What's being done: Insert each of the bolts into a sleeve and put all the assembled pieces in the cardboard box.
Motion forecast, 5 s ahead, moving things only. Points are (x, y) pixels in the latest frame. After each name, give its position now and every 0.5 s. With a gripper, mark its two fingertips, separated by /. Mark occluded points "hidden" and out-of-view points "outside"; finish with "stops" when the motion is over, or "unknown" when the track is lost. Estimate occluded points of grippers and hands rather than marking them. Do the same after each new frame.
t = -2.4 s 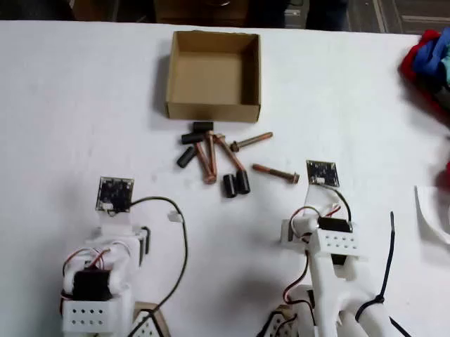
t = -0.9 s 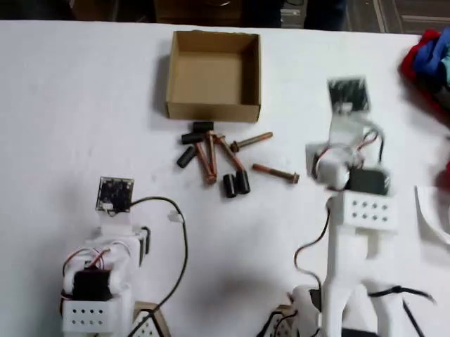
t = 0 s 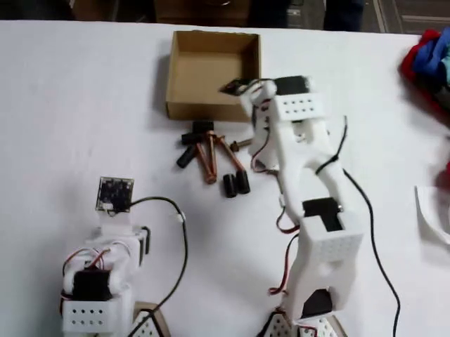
black sleeve: (230, 185) (230, 184) (229, 183) (227, 183) (223, 183) stops
left gripper: (121, 235)/(128, 235) (121, 235)/(128, 235) (121, 235)/(128, 235) (121, 235)/(128, 235) (121, 235)/(128, 235) (121, 235)/(128, 235) (121, 235)/(128, 235) (121, 235)/(128, 235) (121, 235)/(128, 235) (121, 233)/(128, 233) (119, 210)/(131, 212)
right gripper: (259, 154)/(278, 146) (243, 164)/(262, 155) (226, 174)/(246, 163) (229, 177)/(251, 167) (231, 179)/(253, 169) (229, 180)/(251, 171) (227, 182)/(243, 175) (231, 182)/(244, 176) (241, 164)/(254, 158) (282, 192)/(293, 185) (298, 205)/(310, 200)

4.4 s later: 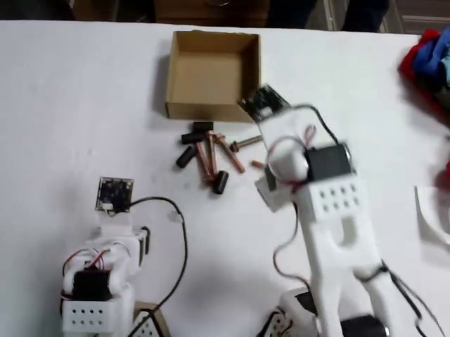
copper-coloured bolt: (205, 164) (205, 164) (205, 164) (205, 164) (203, 165) (201, 166) (203, 168) (177, 185) (170, 191) (171, 186) (171, 180)
left gripper: (121, 235)/(128, 235) (120, 223)/(129, 225) (119, 155)/(139, 164) (151, 164)/(166, 180) (165, 168)/(181, 179) (179, 173)/(195, 179) (191, 176)/(201, 182) (160, 188)/(165, 197) (151, 191)/(154, 201) (146, 185)/(155, 195) (143, 180)/(161, 187)
right gripper: (278, 188)/(290, 181) (294, 206)/(306, 201) (316, 198)/(329, 194) (345, 201)/(357, 201) stops

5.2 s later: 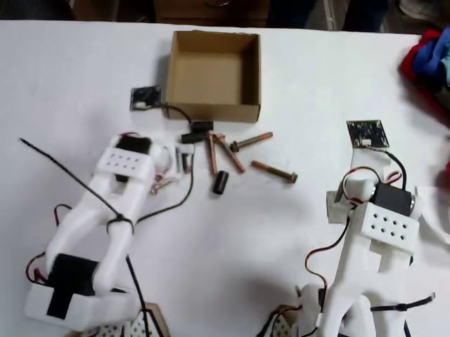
copper-coloured bolt: (171, 180) hidden hidden (171, 180) (171, 180) (171, 180) (171, 181) (172, 182) (177, 197) (180, 199) (180, 199)
left gripper: (146, 184)/(171, 183) (154, 187)/(174, 176) (154, 187)/(172, 172) (149, 186)/(165, 171) (150, 192)/(167, 179) (146, 192)/(160, 180) (149, 188)/(167, 186) (152, 185)/(167, 197) (144, 185)/(159, 199) (150, 187)/(164, 201) (151, 200)/(162, 214)

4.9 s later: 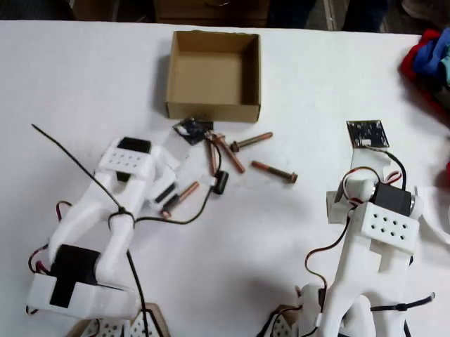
copper-coloured bolt: (181, 198) (179, 205) (180, 190) (180, 183) (180, 180) (180, 183) (179, 187) (173, 192) (166, 198) (160, 203) (161, 201)
left gripper: (150, 198)/(162, 212) (152, 209)/(162, 223) (148, 189)/(152, 202) (147, 176)/(158, 188) (148, 172)/(164, 179) (153, 180)/(170, 178) (158, 188)/(177, 178) (158, 187)/(178, 183) (158, 183)/(178, 190) (159, 181)/(177, 195) (159, 184)/(172, 194)

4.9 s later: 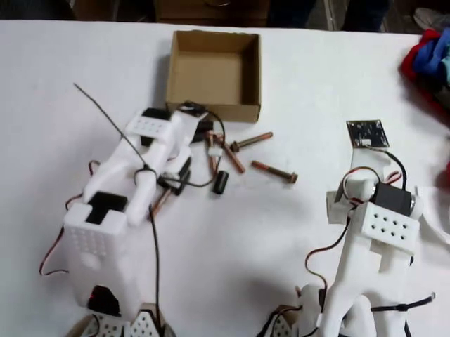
black sleeve: hidden hidden hidden hidden hidden hidden hidden hidden (256, 196) (256, 181) (256, 156)
copper-coloured bolt: (161, 201) hidden hidden (129, 176) (137, 157) (136, 156) (141, 152) hidden hidden (155, 120) (196, 126)
left gripper: (163, 185)/(176, 194) (144, 180)/(159, 191) (130, 174)/(148, 184) (135, 157)/(156, 166) (139, 143)/(157, 153) (136, 144)/(153, 156) (143, 145)/(152, 154) (140, 151)/(149, 158) (137, 157)/(145, 161) (144, 132)/(153, 134) (191, 119)/(202, 121)
right gripper: (342, 204)/(355, 204) (312, 199)/(325, 197) (287, 195)/(300, 192) (285, 197)/(298, 193) (284, 199)/(297, 195) (284, 199)/(297, 195) (284, 199)/(297, 195) (270, 200)/(283, 196) (255, 201)/(269, 196) (248, 182)/(263, 179) (246, 154)/(264, 151)

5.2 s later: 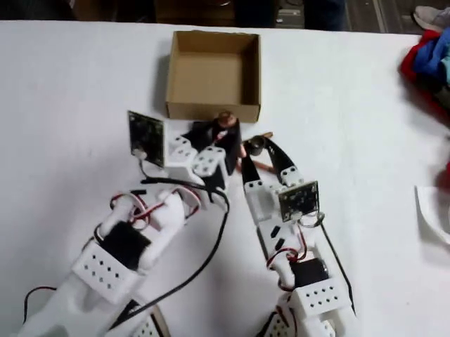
black sleeve: (257, 146) (246, 154) (247, 153) (248, 152) (250, 154) (252, 155) hidden hidden hidden hidden hidden
copper-coloured bolt: (223, 131) (238, 119) (240, 130) (242, 140) (247, 148) (252, 156) (264, 134) (269, 93) (247, 82) (246, 85) (247, 87)
left gripper: (219, 121)/(231, 125) (231, 105)/(244, 112) (233, 119)/(246, 125) (236, 132)/(249, 138) (226, 116)/(251, 125) (217, 99)/(254, 112) (147, 142)/(184, 149) (93, 184)/(127, 185) (98, 198)/(132, 197) stops
right gripper: (246, 144)/(264, 140) (237, 153)/(252, 148) (238, 153)/(254, 148) (240, 152)/(256, 148) (242, 153)/(258, 150) (244, 154)/(260, 151) (256, 130)/(271, 128) (262, 86)/(276, 85) (242, 79)/(255, 77) (240, 81)/(255, 80) (239, 84)/(258, 82)

